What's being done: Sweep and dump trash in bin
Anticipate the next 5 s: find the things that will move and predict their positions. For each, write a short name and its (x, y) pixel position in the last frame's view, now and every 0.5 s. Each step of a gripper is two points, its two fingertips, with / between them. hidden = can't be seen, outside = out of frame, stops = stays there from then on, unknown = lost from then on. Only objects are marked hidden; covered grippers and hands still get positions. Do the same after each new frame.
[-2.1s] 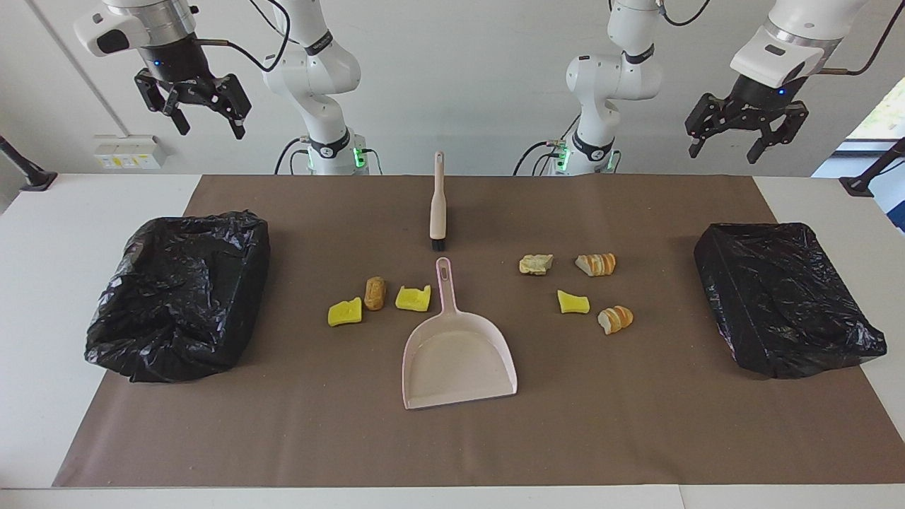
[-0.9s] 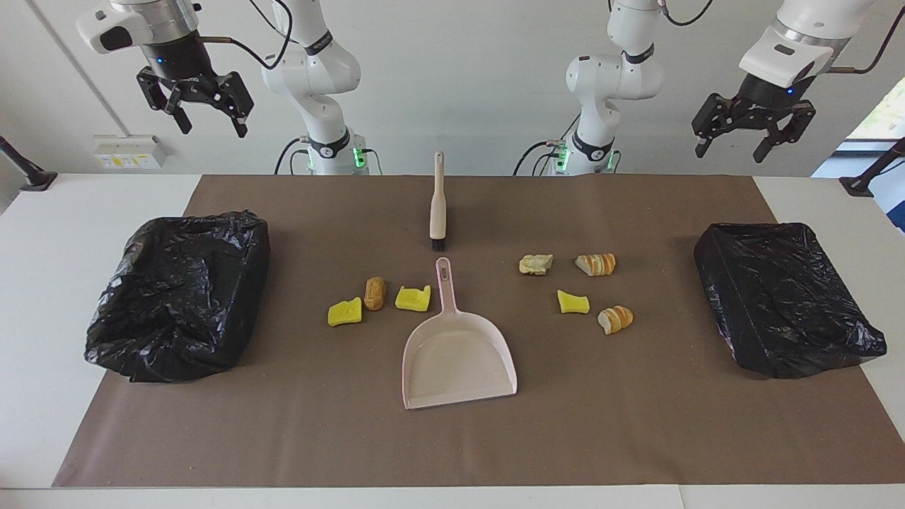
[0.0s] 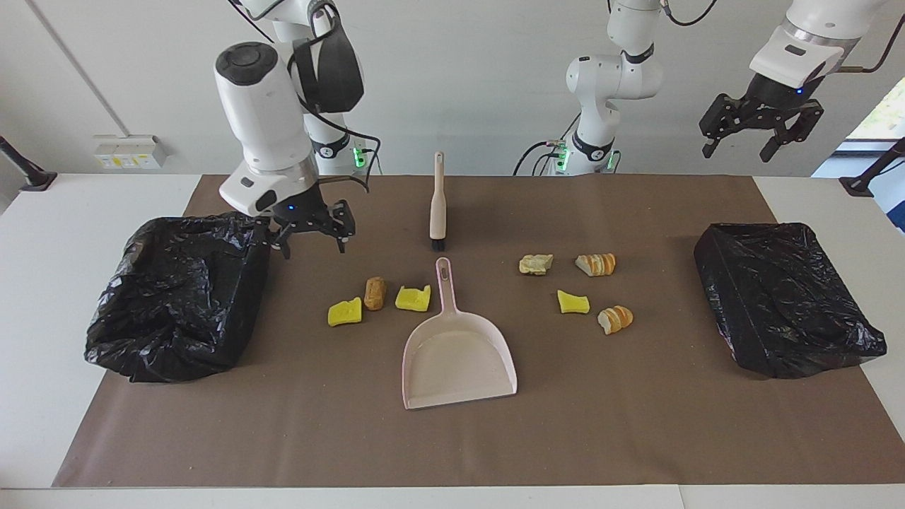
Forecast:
pink dustpan: (458, 349) (458, 349) (458, 349) (464, 350) (469, 351) (468, 341) (459, 318) (456, 308) (454, 305) stops
robot's left gripper: (710, 155)/(763, 158) (693, 154)/(747, 158) (689, 153)/(743, 158) (684, 152)/(738, 158) (678, 151)/(732, 158) (660, 150)/(713, 158) (574, 167)/(621, 175) (493, 169)/(533, 176) (437, 164)/(471, 171) (420, 172)/(451, 178) (431, 177)/(448, 180)
robot's right gripper: (292, 256)/(342, 251) (375, 287)/(419, 282) (417, 287)/(456, 277) (425, 291)/(458, 281) (435, 292)/(448, 288) (413, 297)/(424, 289) (399, 304)/(403, 292) (396, 301)/(397, 289) stops

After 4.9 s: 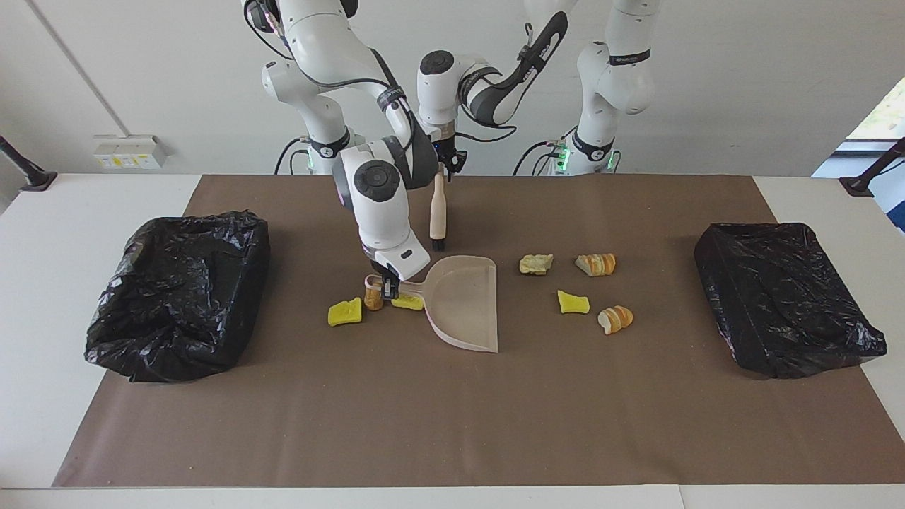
pink dustpan: (452, 300) (457, 296) (463, 292) (474, 290) stops
beige hand brush: (438, 205) (478, 206) (524, 208) (590, 217) (609, 220) (578, 241) (528, 248) (513, 256) (574, 275) (651, 289) (621, 289)
pale bread chunk: (536, 263) (536, 263) (536, 263) (536, 263) (536, 263) (527, 263) (494, 263) (481, 264) stops
striped croissant piece: (597, 264) (597, 264) (597, 264) (597, 264) (595, 265) (567, 268) (523, 271) hidden (505, 273) stops
yellow and green sponge piece: (573, 303) (573, 303) (573, 303) (573, 303) (573, 303) (570, 302) (559, 301) stops
robot's left gripper: (430, 177)/(448, 180) (446, 174)/(455, 175) (501, 167)/(511, 165) (565, 186)/(574, 181) (577, 190)/(585, 185) (552, 214)/(560, 210) (506, 214)/(515, 213) (487, 216)/(496, 216) (555, 236)/(566, 236) (635, 245)/(645, 245) (614, 249)/(625, 250)
robot's right gripper: (394, 296)/(395, 284) (394, 295)/(395, 283) (401, 290)/(402, 278) (416, 286)/(417, 275) stops

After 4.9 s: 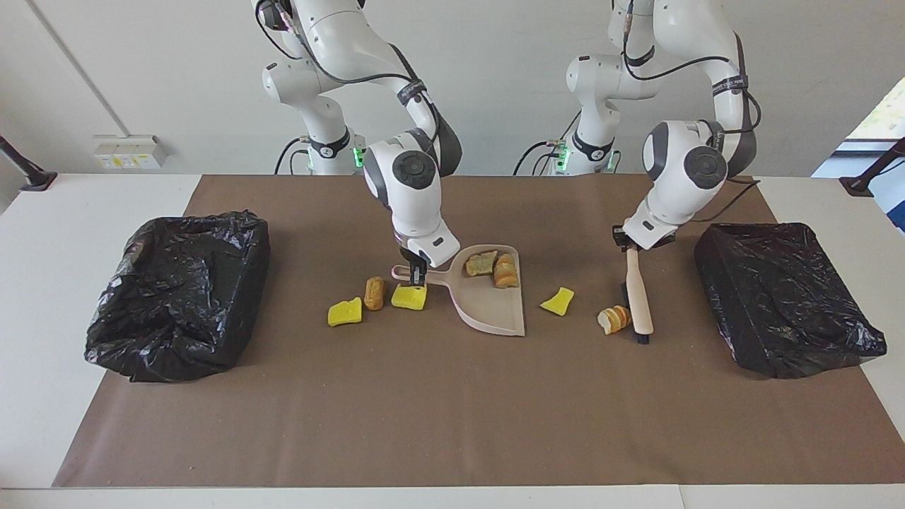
pink dustpan: (479, 288) (479, 288) (479, 288) (479, 288) (479, 288) (478, 289) (457, 289) (404, 280) (311, 275) (217, 263) (173, 257)
beige hand brush: (636, 291) (554, 274) (513, 255) (511, 255) (514, 255) (521, 250) (531, 243) (518, 224) (486, 213) (484, 212) (479, 209)
pale bread chunk: (481, 263) (480, 263) (477, 263) (475, 263) (475, 263) (474, 263) (456, 264) (405, 254) (320, 247) (239, 237) (209, 234)
striped croissant piece: (505, 270) (504, 270) (500, 269) (499, 269) (499, 269) (499, 269) (482, 271) (432, 261) (348, 255) (266, 249) (237, 250)
striped croissant piece: (615, 320) (533, 316) (498, 306) (495, 304) (495, 304) (492, 304) (473, 306) (420, 297) (324, 292) (233, 283) (206, 278)
yellow and green sponge piece: (559, 301) (532, 293) (516, 292) (524, 290) (519, 296) (515, 300) (496, 302) (446, 294) (353, 291) (263, 284) (238, 280)
robot's left gripper: (623, 250)/(634, 250) (549, 234)/(559, 236) (513, 216)/(523, 219) (514, 218)/(524, 221) (515, 219)/(525, 222) (521, 212)/(531, 214) (525, 207)/(535, 208) (504, 191)/(514, 191) (474, 184)/(483, 184) (472, 185)/(481, 184) (468, 180)/(477, 180)
robot's right gripper: (419, 286)/(420, 274) (419, 286)/(420, 274) (419, 286)/(420, 274) (419, 286)/(420, 274) (419, 286)/(420, 274) (419, 286)/(420, 274) (398, 284)/(400, 272) (340, 274)/(342, 262) (236, 260)/(243, 247) (115, 230)/(125, 218) (64, 222)/(70, 208)

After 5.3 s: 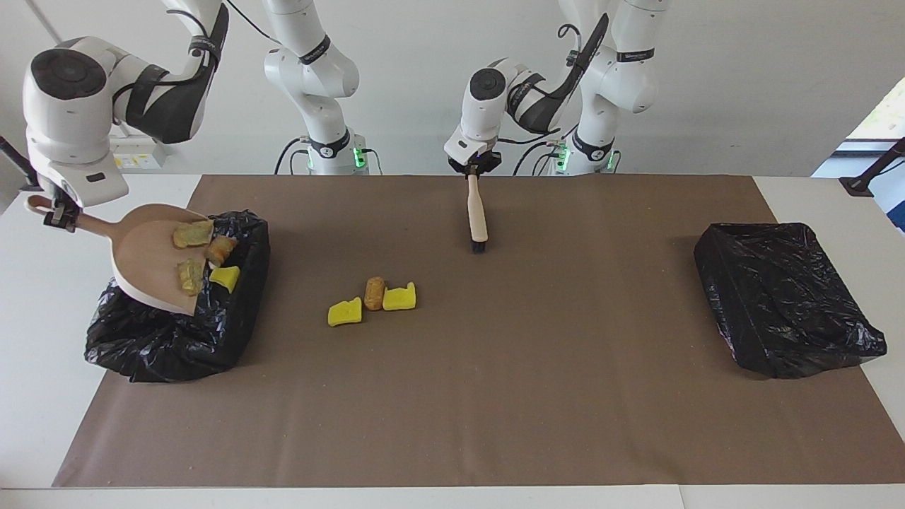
pink dustpan: (149, 253) (146, 249) (162, 216) (272, 261) (371, 310) (443, 344) (485, 352) stops
pale bread chunk: (192, 233) (209, 253) (202, 250) hidden (201, 250) stops
striped croissant piece: (191, 276) (208, 295) stops
robot's left gripper: (466, 178)/(475, 177) (460, 179)/(483, 179) (488, 206)/(525, 209) (587, 192)/(635, 198) (671, 157)/(724, 162) (680, 151)/(734, 157) (681, 150)/(735, 156) (682, 150)/(736, 156) (683, 150)/(736, 156) (681, 148)/(734, 154) (664, 152)/(718, 159)
robot's right gripper: (68, 229)/(74, 215) (64, 209)/(75, 196) (80, 160)/(93, 150) (210, 193)/(226, 185) (341, 250)/(356, 246) (432, 282)/(446, 281) (477, 291)/(491, 290) (451, 289)/(489, 289) (436, 217)/(475, 218) (442, 178)/(477, 177) (449, 182)/(482, 181)

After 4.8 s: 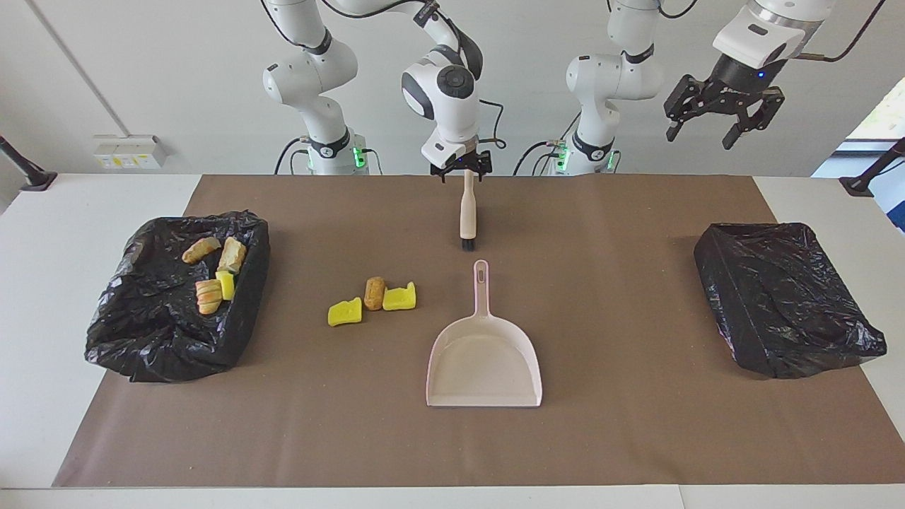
pink dustpan: (484, 353) (484, 353) (484, 353) (484, 353) (483, 354) (482, 354) (490, 342) (497, 309) (503, 290) (505, 276) (506, 275)
beige hand brush: (468, 205) (468, 205) (468, 205) (455, 203) (422, 206) (375, 219) (329, 232) (301, 253) (308, 271) (336, 276) (383, 271)
yellow sponge piece: (400, 297) (400, 297) (400, 297) (400, 297) (400, 297) (400, 297) (400, 297) (400, 297) (400, 297) (405, 296) (435, 293)
yellow sponge piece: (345, 311) (345, 311) (345, 311) (345, 311) (345, 311) (345, 311) (345, 311) (345, 311) (345, 311) (360, 308) (403, 289)
brown bread roll: (375, 293) (375, 293) (375, 293) (375, 293) (375, 293) (375, 293) (375, 293) (375, 293) (375, 293) (382, 290) (413, 273)
robot's left gripper: (673, 139)/(725, 146) (591, 214)/(641, 224) (497, 284)/(539, 292) (479, 286)/(520, 293) (465, 293)/(504, 297) (478, 299)/(491, 300) (499, 277)/(512, 280) (535, 257)/(544, 266) (552, 255)/(557, 266) stops
robot's right gripper: (445, 180)/(479, 179) (450, 180)/(482, 180) (458, 180)/(476, 180) (456, 174)/(465, 175) (417, 173)/(426, 173) (373, 184)/(383, 184) (321, 195)/(332, 194) (289, 218)/(300, 217) (294, 240)/(305, 238) (325, 242)/(336, 241) (374, 236)/(384, 234)

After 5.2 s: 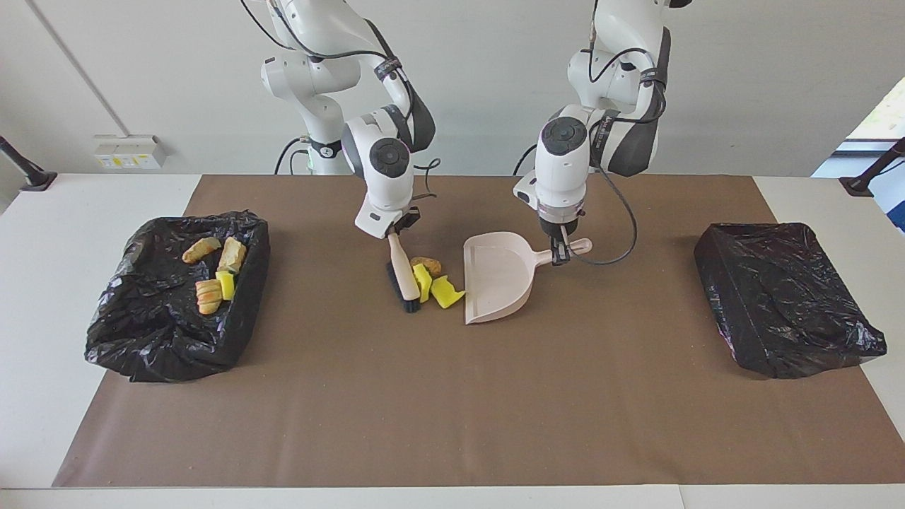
pink dustpan: (506, 274) (502, 270) (501, 269) (501, 269) (506, 269) (516, 271) (519, 271) (519, 271) (521, 271) (581, 264) (639, 257)
beige hand brush: (403, 269) (441, 256) (446, 239) (449, 226) (443, 222) (429, 214) (434, 206) (438, 205) stops
yellow sponge piece: (447, 291) (480, 289) (480, 287) (480, 286) (487, 286) (498, 288) (501, 288) (501, 288) (503, 288) (565, 283) (625, 279)
yellow sponge piece: (421, 281) (459, 269) (476, 265) (488, 263) (492, 263) (502, 265) (505, 266) (505, 266) (507, 266) (566, 259) (624, 253)
brown bread roll: (426, 266) (459, 255) (469, 250) (477, 247) (480, 248) (488, 249) (491, 249) (491, 249) (493, 249) (547, 242) (600, 236)
robot's left gripper: (555, 254)/(557, 264) (550, 251)/(552, 262) (549, 250)/(551, 261) (550, 250)/(551, 260) (554, 250)/(556, 260) (567, 251)/(570, 262) (568, 252)/(571, 262) (568, 252)/(571, 262) (569, 252)/(572, 263) (611, 259)/(615, 270) (695, 231)/(703, 242)
robot's right gripper: (387, 235)/(396, 233) (425, 225)/(434, 222) (439, 207)/(447, 205) (432, 190)/(441, 188) (432, 188)/(441, 186) (414, 178)/(424, 177) (431, 176)/(440, 176) (433, 179)/(442, 180) (435, 181)/(443, 182) (431, 183)/(448, 184) (424, 182)/(456, 182)

